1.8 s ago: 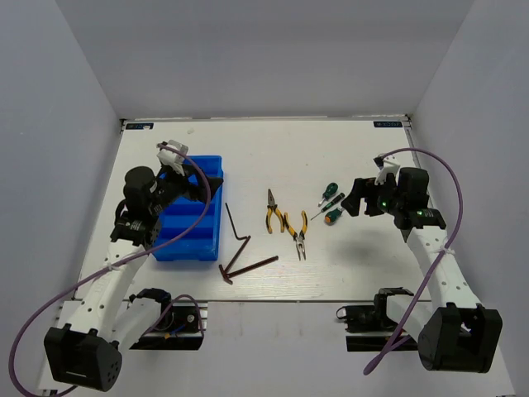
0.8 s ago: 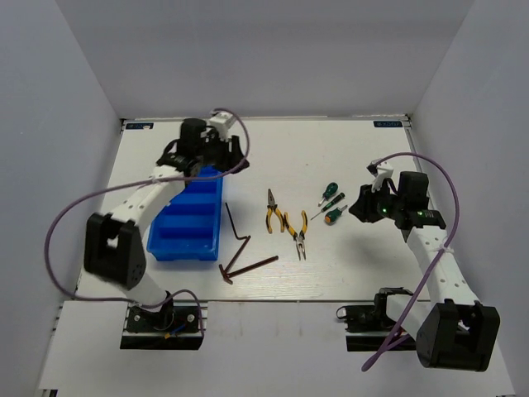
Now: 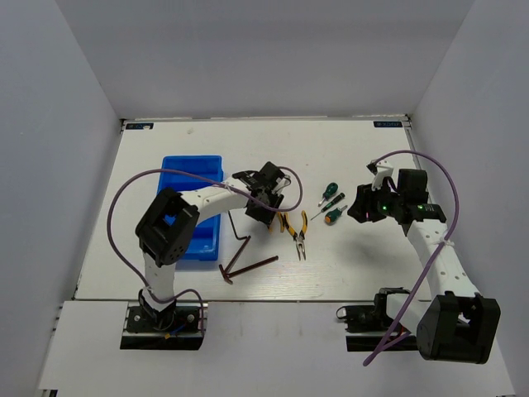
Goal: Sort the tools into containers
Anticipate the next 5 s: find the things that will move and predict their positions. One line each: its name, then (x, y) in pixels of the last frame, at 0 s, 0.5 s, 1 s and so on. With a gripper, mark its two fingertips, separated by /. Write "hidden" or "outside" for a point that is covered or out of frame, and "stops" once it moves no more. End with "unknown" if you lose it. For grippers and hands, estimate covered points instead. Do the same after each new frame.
yellow-handled pliers: (274, 213) (274, 213) (274, 213) (272, 213) (266, 198) (237, 171) (205, 157) (188, 158) (190, 166) (196, 171) (198, 175)
robot's left gripper: (259, 219)/(269, 224) (264, 217)/(275, 221) (267, 217)/(273, 218) (264, 218)/(268, 219) (259, 212)/(260, 213) (228, 173)/(229, 173) (212, 165)/(213, 165) (191, 165)/(192, 164) (196, 166)/(196, 165) (199, 173)/(200, 172) (202, 173)/(203, 164)

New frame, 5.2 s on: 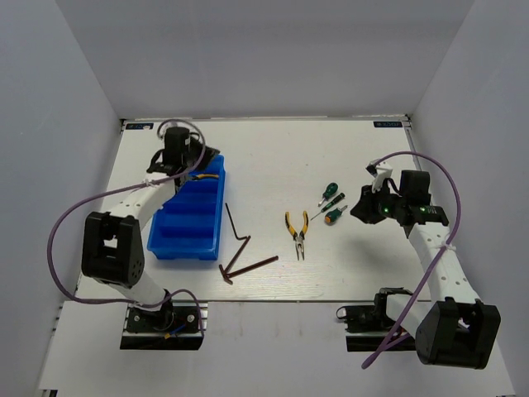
yellow-handled long-nose pliers: (298, 234) (298, 234) (298, 234) (298, 233) (297, 236) (294, 228) (275, 186) (229, 151) hidden hidden hidden
robot's left gripper: (218, 153)/(218, 153) (270, 211)/(283, 211) (289, 212)/(299, 213) (277, 221)/(289, 222) (281, 228)/(287, 228) (283, 228)/(286, 228) (264, 162)/(267, 162) (203, 137)/(206, 137) (182, 135)/(185, 135) (187, 137)/(190, 138) (190, 135)/(193, 136)

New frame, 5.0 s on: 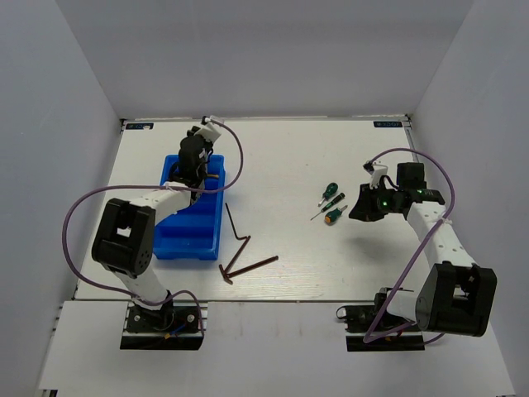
robot's left gripper: (190, 136)/(193, 137) (189, 142)/(192, 143) (181, 147)/(197, 152) (196, 129)/(196, 129) (233, 194)/(243, 194) (256, 212)/(256, 212) (251, 195)/(264, 204) (250, 192)/(263, 203) stops
robot's right gripper: (350, 215)/(351, 215) (350, 215)/(351, 215) (349, 216)/(351, 216) (347, 218)/(353, 216) (345, 218)/(355, 216) (334, 225)/(341, 217) (335, 219)/(344, 198) (341, 221)/(336, 208) (339, 226)/(334, 213) (335, 221)/(331, 208) (333, 220)/(329, 207)

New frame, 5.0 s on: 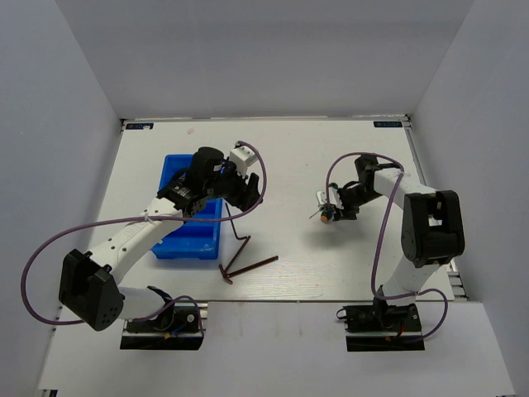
stubby green screwdriver with orange cap: (328, 213) (329, 215) (320, 208) (295, 183) (223, 184) (202, 157) hidden hidden hidden hidden hidden
robot's left gripper: (249, 188)/(262, 200) (249, 188)/(262, 200) (247, 189)/(261, 200) (220, 169)/(244, 189) (211, 164)/(237, 184) (210, 163)/(236, 184) (212, 163)/(237, 185) (213, 164)/(237, 185) (215, 167)/(234, 183) (245, 163)/(261, 176) (303, 173)/(307, 176)
robot's right gripper: (333, 220)/(329, 207) (332, 223)/(326, 210) (331, 224)/(327, 215) (299, 198)/(298, 189) (219, 193)/(222, 188) (195, 166)/(197, 162) (189, 184)/(189, 178) (194, 194)/(195, 180) (198, 164)/(198, 164) (307, 151)/(313, 150) (354, 178)/(354, 178)

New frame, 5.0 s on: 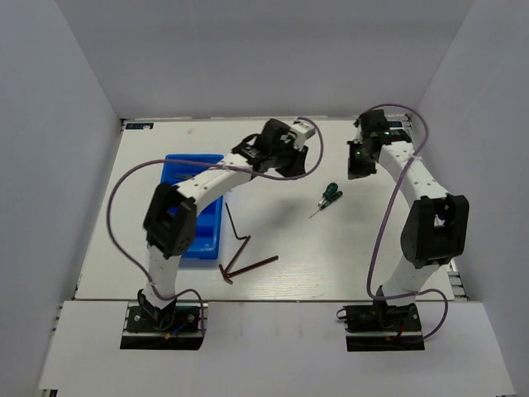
robot's left gripper: (299, 172)/(304, 175) (317, 191)/(328, 198) (324, 181)/(335, 187) (322, 189)/(332, 195) (321, 189)/(327, 192) (309, 179)/(316, 183) (226, 155)/(234, 152) (192, 182)/(197, 176) (186, 198)/(189, 192) (185, 197)/(189, 190) (188, 189)/(191, 182)
robot's right gripper: (351, 178)/(351, 178) (366, 190)/(374, 193) (363, 187)/(372, 192) (364, 185)/(373, 190) (364, 184)/(374, 190) (366, 188)/(366, 188) stops

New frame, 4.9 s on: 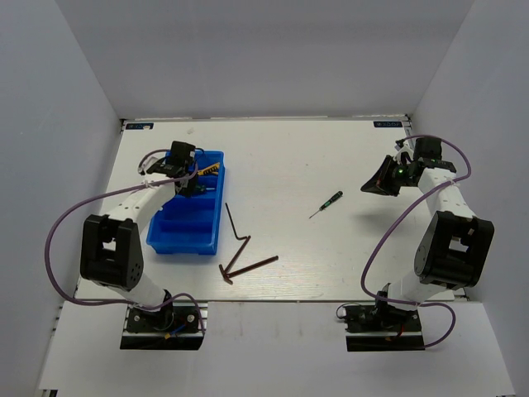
thin hex key: (234, 224) (234, 224) (234, 224) (234, 224) (234, 224) (234, 224) (234, 224) (234, 224) (238, 217) (240, 196) hidden
robot's left gripper: (188, 190)/(191, 183) (191, 194)/(195, 184) (196, 176)/(196, 176) (233, 195)/(245, 196) (231, 221)/(243, 222) (234, 226)/(244, 225) (230, 231)/(237, 229) (232, 231)/(238, 229) (236, 229)/(237, 229) (252, 201)/(253, 201) (208, 181)/(209, 180)
robot's right gripper: (362, 188)/(362, 188) (363, 188)/(363, 188) (360, 187)/(360, 187) (352, 189)/(355, 190) stops

